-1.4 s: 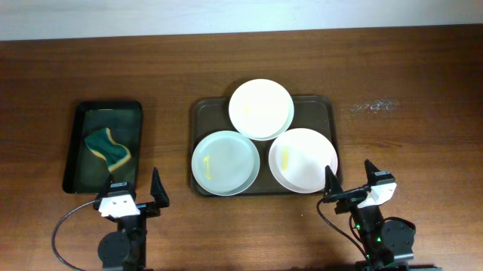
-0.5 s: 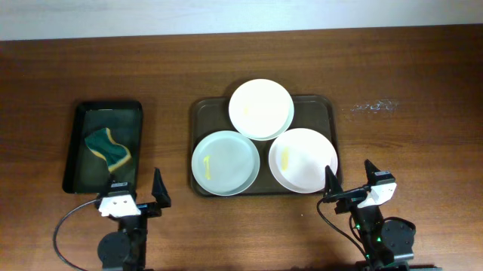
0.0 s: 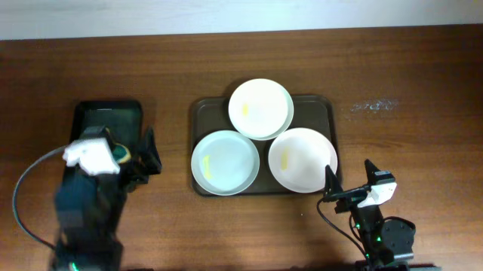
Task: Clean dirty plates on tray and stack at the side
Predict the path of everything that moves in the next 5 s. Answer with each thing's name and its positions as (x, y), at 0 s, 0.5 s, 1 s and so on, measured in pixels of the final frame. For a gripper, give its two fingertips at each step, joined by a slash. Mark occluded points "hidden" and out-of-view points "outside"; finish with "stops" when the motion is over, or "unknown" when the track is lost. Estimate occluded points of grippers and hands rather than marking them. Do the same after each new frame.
green and yellow sponge: (108, 148) (109, 151) (111, 153) (109, 153) (102, 152) (94, 152) (94, 141) (105, 155) (116, 159) (100, 154) (208, 167)
small black water tray: (103, 147) (103, 147) (103, 147) (99, 146) (91, 145) (83, 142) (85, 144) (91, 145) (102, 145) stops
robot's left gripper: (106, 134)/(150, 129) (82, 154)/(107, 129) (97, 151)/(111, 136) (107, 171)/(130, 146) (95, 161)/(119, 137) (76, 152)/(100, 127) (98, 148)/(99, 148) (100, 161)/(100, 161) (119, 155)/(119, 154) (96, 149)/(97, 148) (229, 159)/(237, 158)

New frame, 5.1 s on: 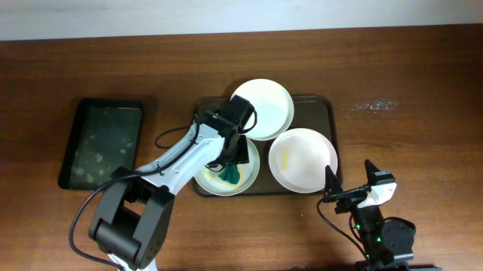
green and yellow sponge: (229, 170) (230, 168) (230, 165) (231, 163) (232, 164) (219, 167) (182, 158) (145, 137) (155, 139) (201, 150) (209, 164)
pale blue plate: (226, 163) (226, 163) (226, 163) (226, 163) (226, 163) (222, 163) (219, 158) (225, 141) (222, 142) (219, 158) (219, 156)
pale pink plate: (303, 160) (303, 160) (303, 160) (303, 160) (303, 160) (300, 160) (295, 161) (294, 161) stops
large dark serving tray: (264, 145) (264, 145) (264, 145) (264, 145) (264, 145) (262, 145) (257, 145) stops
robot's left gripper: (223, 161)/(243, 158) (152, 142)/(188, 124) (152, 143)/(188, 126) (152, 143)/(189, 126) (208, 158)/(228, 155) (226, 163)/(233, 163) (177, 146)/(177, 146) (115, 134)/(115, 134) (152, 128)/(152, 128) (216, 158)/(216, 158) (186, 141)/(186, 141)
robot's right gripper: (329, 167)/(365, 162) (344, 169)/(387, 151) (265, 151)/(281, 151) (252, 162)/(258, 162) (257, 163)/(257, 163) (257, 163)/(257, 163) (253, 163)/(253, 163) (253, 111)/(254, 111) (259, 136)/(259, 136) (253, 149)/(253, 149) (251, 149)/(251, 149)

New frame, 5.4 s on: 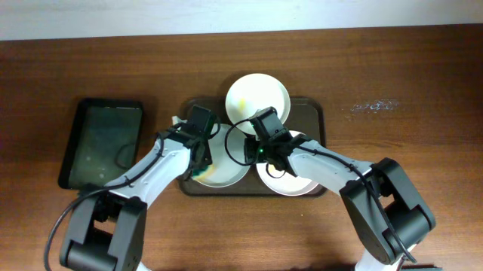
green and yellow sponge: (201, 167) (159, 154) (135, 147) (136, 147) (145, 142) (155, 138) (180, 142) (184, 139) (186, 140) (200, 146) (193, 151)
pale blue plate: (218, 155) (228, 129) (276, 112) (380, 111) stops
greenish white plate: (258, 104) (258, 104) (258, 104) (258, 104) (242, 123) (225, 143) (214, 150) (208, 154) (215, 154) (219, 152) (216, 148)
robot's left gripper: (192, 160)/(192, 160) (109, 136)/(109, 136) (122, 140)/(122, 140) (123, 139)/(123, 139) (127, 138)/(127, 138) (145, 130)/(145, 130) (179, 136)/(179, 136) (180, 134)/(180, 134) (180, 133)/(180, 133) (206, 143)/(206, 143) (183, 137)/(183, 137)
robot's right gripper: (251, 149)/(251, 149) (227, 98)/(227, 98) (266, 101)/(266, 101) (360, 110)/(368, 115) (278, 101)/(291, 101) (247, 137)/(257, 136) (243, 138)/(253, 135) (231, 135)/(243, 132) (239, 143)/(244, 142) (246, 138)/(250, 137) (247, 138)/(247, 138)

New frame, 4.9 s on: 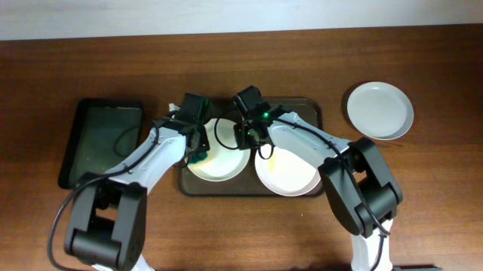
green and yellow sponge: (198, 153) (172, 146) (147, 138) (126, 133) stops
greenish white plate: (217, 150) (210, 141) (202, 133) (211, 124) (283, 118) (355, 112) (381, 109) stops
robot's left gripper: (192, 146)/(192, 146) (210, 141)/(210, 141) (163, 121)/(163, 121) (106, 128)/(106, 128) stops
robot's right gripper: (247, 139)/(247, 138) (247, 137)/(247, 137) (247, 136)/(247, 136) (217, 98)/(217, 98) (263, 98)/(263, 98) (415, 112)/(415, 112) (356, 114)/(382, 124) (307, 156)/(326, 156) (309, 160)/(325, 161) (298, 162)/(307, 162) (312, 161)/(327, 162)

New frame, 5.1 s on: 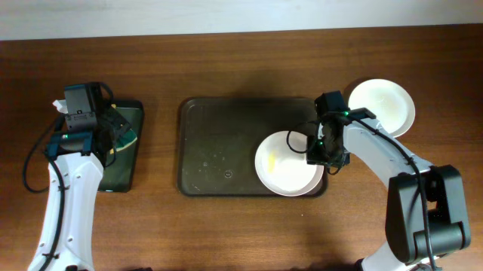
green and yellow sponge: (122, 134) (124, 132) (136, 126) (226, 143) (218, 135) (215, 138) (189, 137) (127, 140) (103, 152) stops
pale pink plate: (289, 163) (255, 163) (254, 163) (240, 149) (238, 149) (237, 149) (243, 142) (242, 124) (234, 118) (243, 103) (336, 79)
robot's left gripper: (109, 128)/(109, 128) (111, 127)/(111, 127) (127, 122)/(127, 122) (227, 139)/(227, 139) (212, 143)/(212, 143) (231, 135)/(231, 135) (177, 122)/(177, 122) (102, 133)/(102, 133) (98, 144)/(116, 120) (95, 137)/(117, 109) (95, 137)/(117, 109)
robot's right gripper: (310, 161)/(324, 162) (276, 159)/(292, 160) (274, 163)/(286, 163) (270, 146)/(270, 146) (270, 147)/(270, 147) (269, 147)/(269, 147) (275, 149)/(275, 149) (262, 104)/(262, 104) (259, 92)/(260, 92) (248, 99)/(248, 98) (379, 84)/(379, 84)

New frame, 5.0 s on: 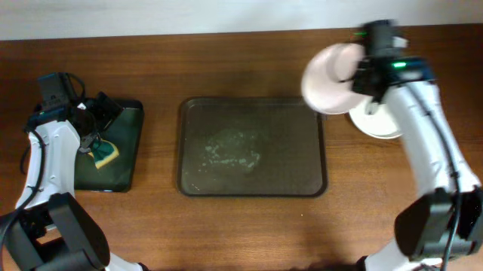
pale pink plate: (336, 79) (351, 89) (367, 98) (382, 108) stops
robot's left gripper: (95, 137)/(117, 109) (95, 137)/(117, 109) (95, 137)/(117, 109) (95, 137)/(118, 109) (95, 137)/(118, 109) (95, 137)/(118, 109) (95, 137)/(118, 109) (95, 137)/(118, 109) (92, 156)/(121, 128) (106, 182)/(137, 164) (113, 176)/(153, 169)
robot's right gripper: (379, 84)/(379, 84) (406, 116)/(406, 116) (401, 111)/(427, 133) (343, 154)/(380, 165) (324, 146)/(360, 151) (329, 171)/(364, 165) (334, 166)/(371, 161) stops

